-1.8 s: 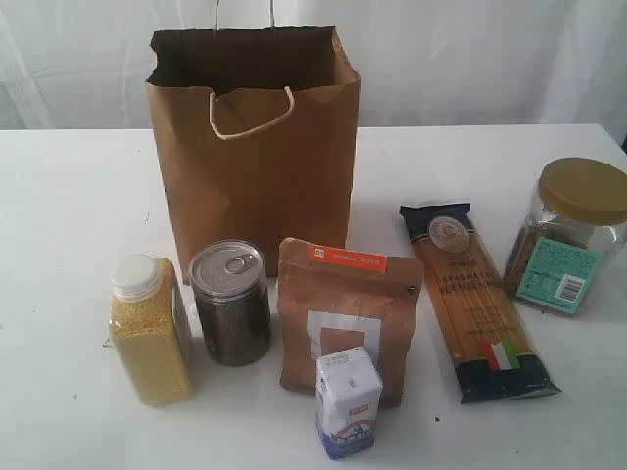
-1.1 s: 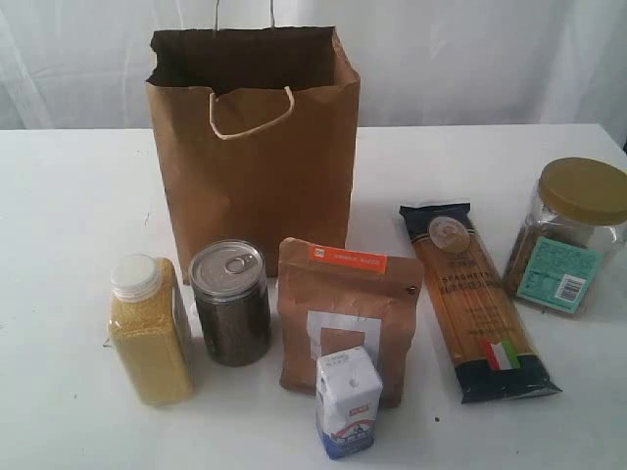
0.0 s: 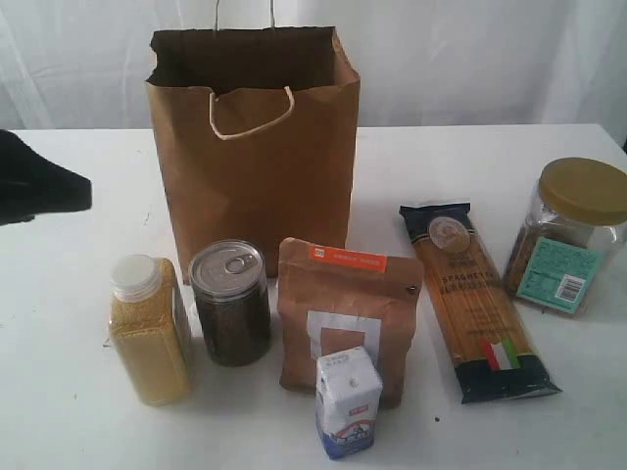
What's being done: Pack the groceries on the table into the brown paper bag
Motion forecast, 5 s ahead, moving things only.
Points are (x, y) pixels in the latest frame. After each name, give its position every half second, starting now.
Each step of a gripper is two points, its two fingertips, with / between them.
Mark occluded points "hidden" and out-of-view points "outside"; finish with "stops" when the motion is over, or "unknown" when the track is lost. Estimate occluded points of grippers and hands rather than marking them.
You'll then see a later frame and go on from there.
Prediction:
yellow grain bottle with white cap: (149, 330) (149, 330) (149, 330) (149, 330) (149, 330) (134, 333) (116, 323) (129, 205) (150, 61) (178, 24) (205, 58)
robot's left gripper: (14, 144)/(73, 119) (119, 144)/(179, 138) (109, 165)/(172, 163) (125, 203)/(205, 201) (137, 248)/(216, 244) (139, 257)/(200, 252) (126, 243)/(183, 247) outside/(69, 22) outside outside outside

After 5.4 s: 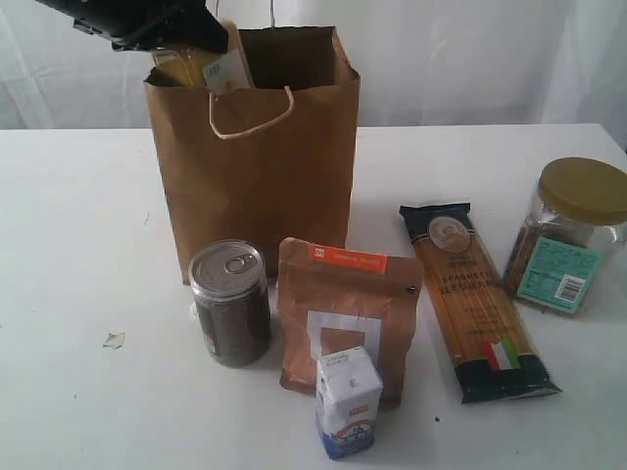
brown paper bag: (256, 154) (256, 154) (256, 154) (260, 150) (271, 149) stops
robot's left gripper: outside outside outside outside outside outside outside (10, 188)/(65, 206) (78, 199)/(136, 242) (166, 207)/(207, 262) (198, 186)/(236, 250)

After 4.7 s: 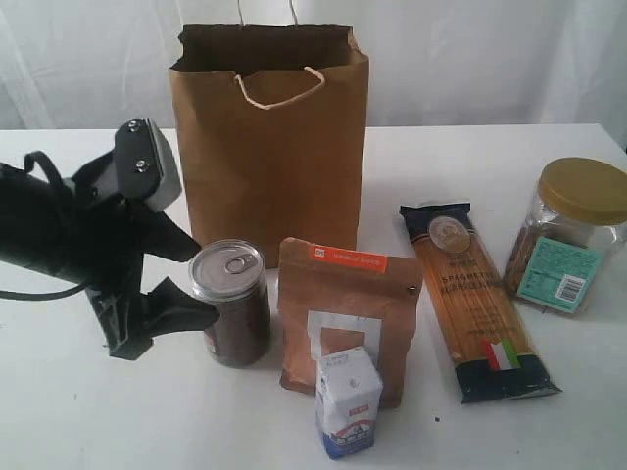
dark can with silver pull-tab lid: (230, 304) (230, 304) (230, 304) (230, 304) (230, 303) (211, 290) (107, 242) (41, 126) (37, 30) hidden hidden
robot's left gripper: (200, 201)/(235, 268) (199, 188)/(237, 251) (202, 190)/(245, 246) (204, 197)/(263, 259) (228, 198)/(287, 259) (245, 207)/(292, 253) (190, 150)/(245, 208) outside outside outside outside

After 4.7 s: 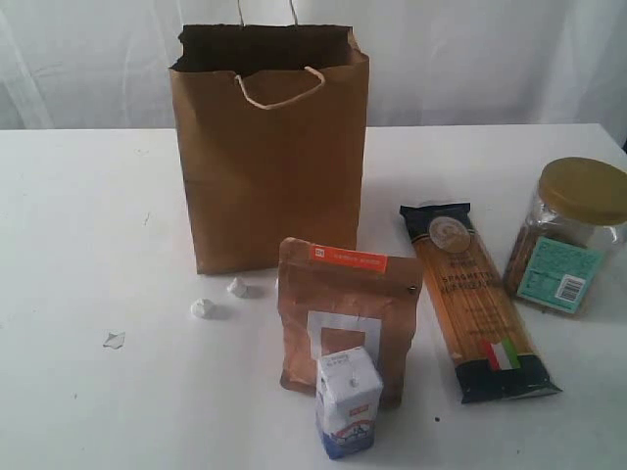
dark can with silver pull-tab lid: hidden hidden (245, 34) (262, 47) (283, 63) (286, 52) (290, 55) hidden hidden hidden hidden
brown paper bag: (271, 149) (271, 149) (271, 149) (274, 150) (277, 151) (273, 149) (273, 150) (294, 155) (288, 153) stops
robot's left gripper: outside outside outside outside outside/(398, 1) outside outside outside/(435, 7) outside/(436, 6) outside outside

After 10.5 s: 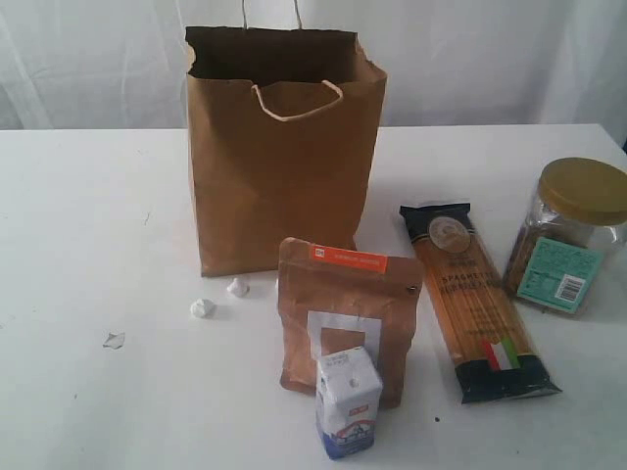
robot's right gripper: outside outside outside outside outside outside outside outside outside (588, 91)/outside (599, 125)/outside

